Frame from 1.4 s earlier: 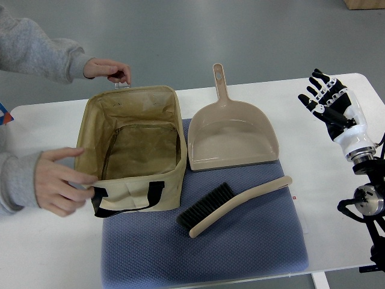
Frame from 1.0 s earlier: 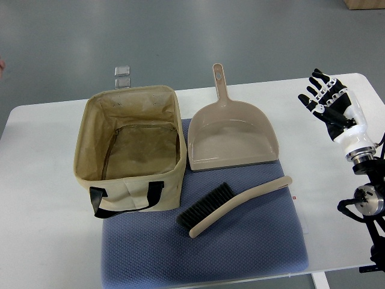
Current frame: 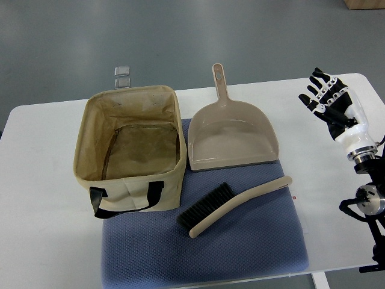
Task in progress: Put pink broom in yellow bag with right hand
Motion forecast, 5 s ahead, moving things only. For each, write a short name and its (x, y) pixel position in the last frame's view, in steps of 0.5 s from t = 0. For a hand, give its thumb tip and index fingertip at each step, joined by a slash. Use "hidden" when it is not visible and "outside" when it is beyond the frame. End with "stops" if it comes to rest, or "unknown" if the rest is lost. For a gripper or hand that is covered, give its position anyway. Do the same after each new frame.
pink broom with black bristles: (227, 205) (227, 205) (227, 205) (227, 205) (227, 205) (227, 205) (228, 203) (228, 191) (243, 149) (231, 85) (178, 92)
black and white robot hand: (315, 112)/(300, 96) (295, 137)/(280, 117) (276, 162)/(260, 138) (259, 188)/(243, 162) (258, 211)/(237, 193) (258, 205)/(239, 190) (258, 196)/(242, 185) (260, 180)/(247, 171) (278, 136)/(267, 128) (272, 70)/(260, 61) (224, 60)/(209, 44)

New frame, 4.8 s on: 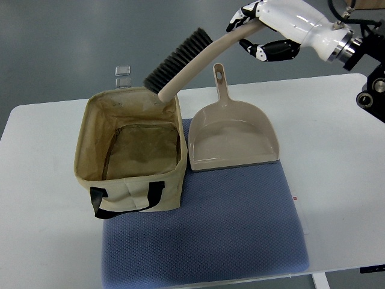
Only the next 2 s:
pink broom with black bristles: (197, 59) (147, 143) (141, 146) (136, 148) (131, 151)
black and white robot hand: (240, 41)/(227, 31) (200, 90)/(182, 64) (238, 96)/(220, 74) (275, 102)/(259, 84) (306, 106)/(289, 92)

